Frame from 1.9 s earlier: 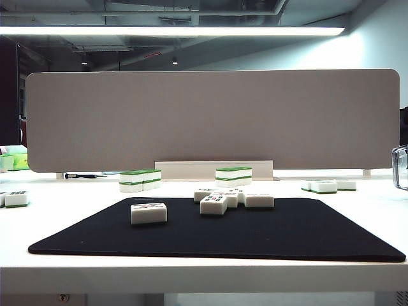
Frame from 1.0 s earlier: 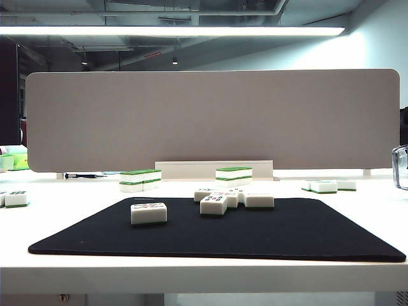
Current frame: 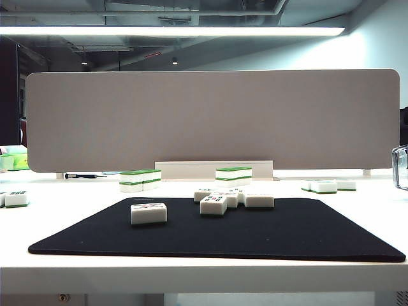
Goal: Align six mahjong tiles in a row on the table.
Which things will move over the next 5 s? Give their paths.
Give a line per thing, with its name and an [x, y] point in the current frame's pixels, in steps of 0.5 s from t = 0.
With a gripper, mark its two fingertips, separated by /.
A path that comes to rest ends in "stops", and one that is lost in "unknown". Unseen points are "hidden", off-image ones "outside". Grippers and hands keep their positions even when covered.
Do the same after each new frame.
white and green mahjong tile: [205, 196] [205, 196] [205, 196] [205, 196] [205, 196] [205, 196] [205, 196] [205, 196] [202, 195] [190, 175] [174, 154]
robot's left gripper: outside outside outside outside [104, 52]/[110, 48] [176, 133]/[189, 129] [184, 177]/[214, 172] [194, 184]/[224, 185] [198, 195]/[216, 195] [183, 156]/[196, 162] [175, 151]/[180, 155]

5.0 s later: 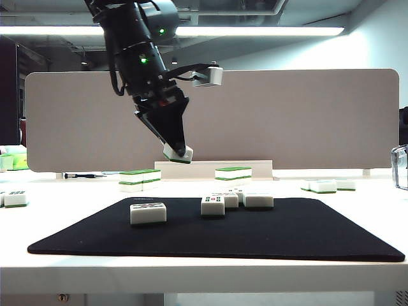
white and green mahjong tile: [178, 153] [144, 168] [147, 187] [149, 201] stops
white and green mahjong tile: [258, 201] [258, 201] [258, 201] [258, 201] [258, 201] [258, 201] [258, 201] [257, 201] [261, 175] [217, 167] [181, 177]
robot's left gripper: [176, 151]/[182, 155] [147, 174]/[148, 178] [149, 202]/[147, 207] [161, 171]/[163, 177] [243, 159]/[268, 157] [245, 193]/[277, 188] [244, 205]/[276, 201] [249, 199]/[271, 196] [259, 191]/[281, 188] [204, 161]/[218, 164] [182, 171]/[190, 176]

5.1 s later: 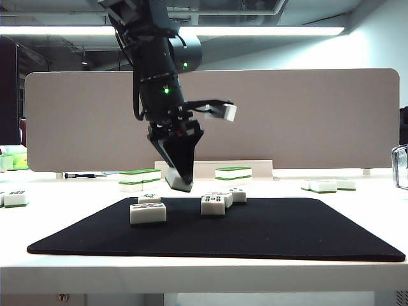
white and green mahjong tile: [149, 201] [148, 201] [143, 202] stops
white and green mahjong tile: [179, 180] [173, 193] [166, 198] [164, 201] stops
white and green mahjong tile: [236, 196] [236, 196] [236, 196] [236, 196] [236, 196] [236, 196] [236, 196] [236, 196] [228, 190] [195, 165] [186, 180]
robot's left gripper: [183, 176]/[189, 181] [177, 195]/[183, 201] [166, 195]/[172, 201] [165, 197]/[171, 203] [164, 198]/[172, 206] [198, 153]/[216, 152] [223, 182]/[250, 180] [230, 192]/[246, 191] [226, 175]/[239, 174] [184, 155]/[197, 151] [182, 184]/[195, 180]

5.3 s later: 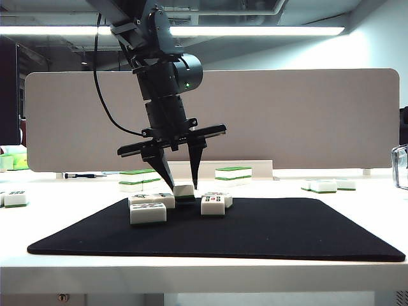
white and green mahjong tile: [184, 193] [185, 197] [187, 200] [187, 200] [187, 200] [185, 200] stops
robot's left gripper: [178, 193]/[192, 190] [174, 194]/[202, 188] [180, 165]/[204, 161] [176, 169]/[195, 173] [177, 187]/[195, 191] [155, 185]/[172, 194] [160, 153]/[177, 159] [186, 165]/[192, 167] [188, 187]/[193, 190] [189, 194]/[194, 198] [185, 183]/[190, 188]

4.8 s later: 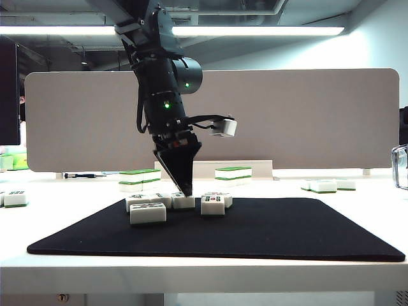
white and green mahjong tile: [138, 203] [138, 203] [138, 203] [138, 203] [138, 203] [138, 203] [138, 203] [136, 204] [131, 205] [124, 205] [123, 205]
white and green mahjong tile: [159, 202] [159, 202] [159, 202] [159, 202] [159, 202] [159, 202] [159, 202] [158, 202] [154, 202] [147, 203] [146, 203]
white and green mahjong tile: [183, 201] [183, 201] [182, 201] [182, 201] [182, 198] [182, 198] [180, 198] [177, 199] [173, 200] [168, 201] [166, 201]
robot's left gripper: [184, 191]/[189, 196] [189, 184]/[194, 189] [189, 194]/[194, 199] [183, 192]/[187, 197] [184, 192]/[187, 195] [192, 154]/[197, 158] [190, 188]/[193, 191] [185, 194]/[189, 197] [182, 194]/[187, 197] [179, 200]/[183, 203] [195, 162]/[221, 158]

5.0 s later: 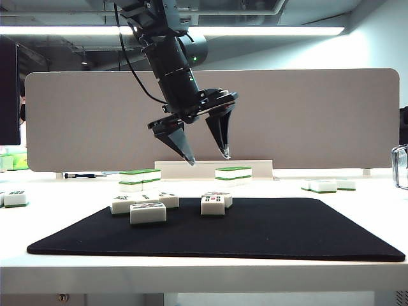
white and green mahjong tile: [218, 200] [218, 200] [216, 200] [209, 196] [186, 185] [184, 186] [184, 191] [183, 200] stops
robot's left gripper: [196, 164]/[224, 158] [205, 184]/[236, 184] [206, 196]/[228, 198] [203, 183]/[220, 185] [180, 180]/[192, 180] [185, 179]/[193, 181] [183, 186]/[190, 188] [180, 196]/[188, 198] [165, 149]/[178, 151] [114, 135]/[130, 133] [89, 194]/[130, 192]

